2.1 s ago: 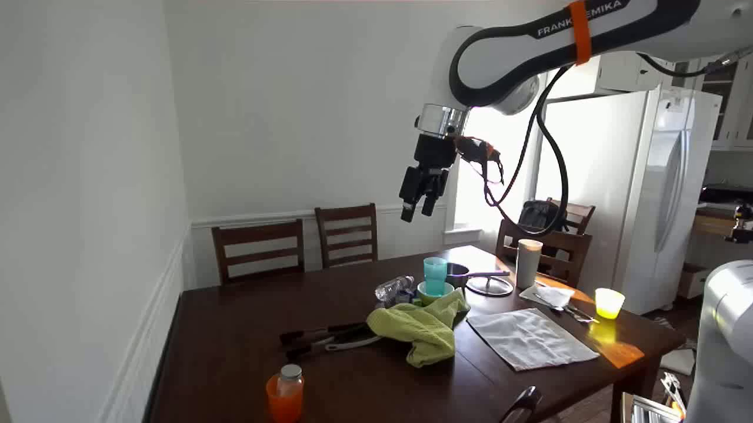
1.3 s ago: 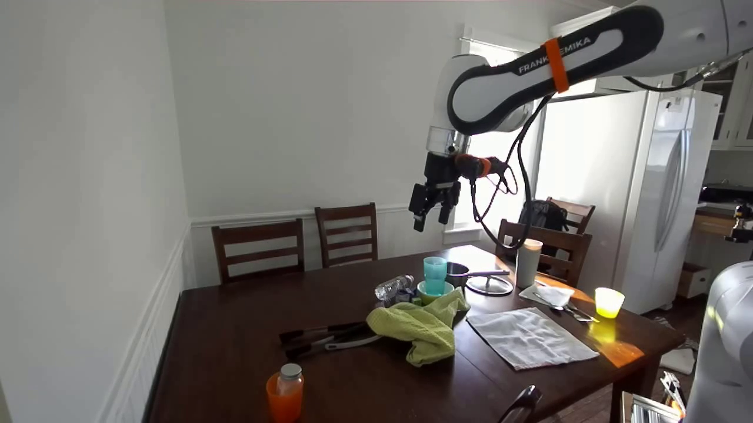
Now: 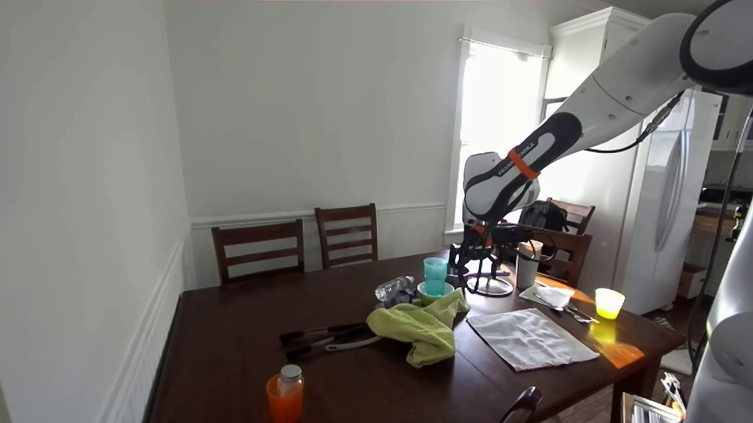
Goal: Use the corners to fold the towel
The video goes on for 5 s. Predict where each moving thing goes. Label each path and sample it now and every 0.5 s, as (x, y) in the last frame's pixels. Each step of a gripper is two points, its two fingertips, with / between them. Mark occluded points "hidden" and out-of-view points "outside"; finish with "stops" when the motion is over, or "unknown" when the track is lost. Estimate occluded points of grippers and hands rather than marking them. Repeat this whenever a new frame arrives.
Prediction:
gripper: (492, 276)/(461, 278) (500, 284)/(469, 287) (501, 301)/(473, 300) (490, 310)/(463, 309) (487, 312)/(461, 312) (486, 316)/(462, 316) (484, 319)/(465, 319) (477, 320)/(472, 320) (476, 313)/(474, 313) (477, 299)/(475, 299) (492, 302)/(490, 302)

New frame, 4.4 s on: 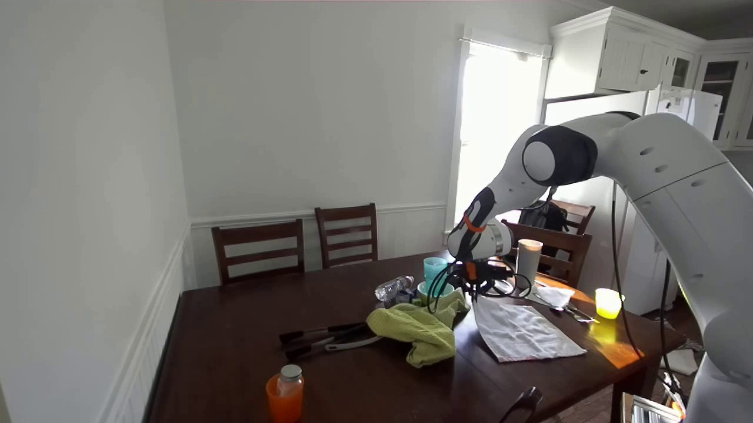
white towel: (521, 331) (525, 333) (528, 335) (533, 337) (537, 338) (540, 338) stops
gripper: (475, 300)/(474, 300) (488, 300)/(486, 300) (510, 308)/(509, 308) (528, 320)/(527, 320) (547, 326)/(545, 326) (556, 325)/(554, 325) (564, 333)/(562, 333) (572, 333)/(570, 334) (582, 329)/(565, 333) (580, 324)/(549, 331) (562, 336)/(528, 339)

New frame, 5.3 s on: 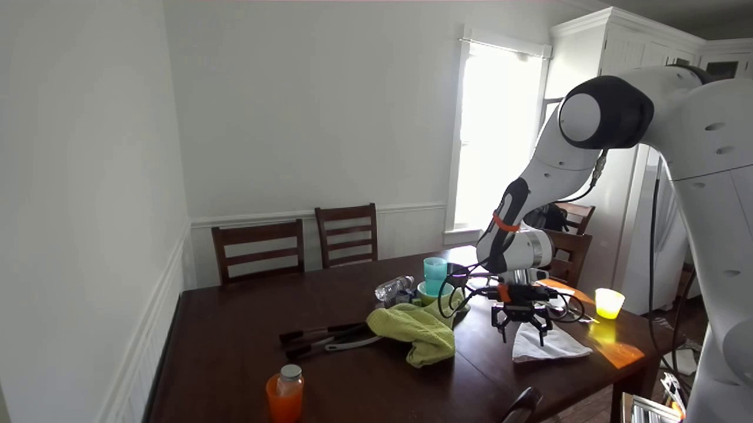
gripper: (541, 344)/(508, 341) (538, 346)/(504, 342) (534, 351)/(500, 347) (527, 360)/(501, 356) (516, 359)/(508, 358) (512, 341)/(510, 341) (515, 312)/(513, 311) (522, 301)/(521, 301) (532, 305)/(530, 305) (543, 304)/(541, 304) (541, 309)/(539, 308)

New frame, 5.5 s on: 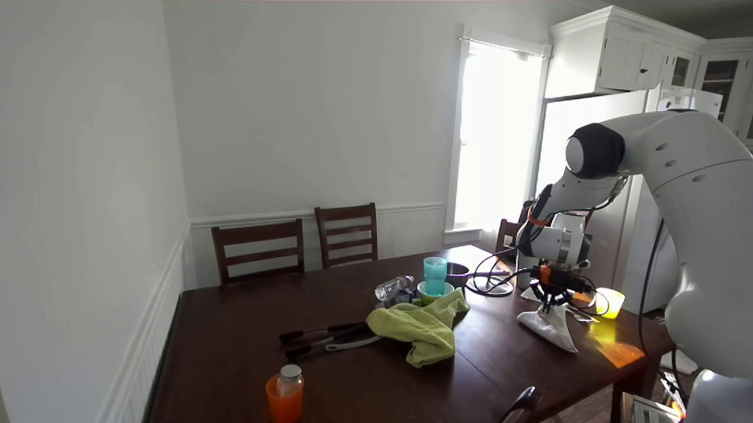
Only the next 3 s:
gripper: (548, 312)/(546, 311) (553, 308)/(552, 308) (566, 308)/(551, 302) (578, 303)/(550, 294) (571, 294)/(543, 286) (574, 269)/(544, 267) (574, 264)/(544, 263)

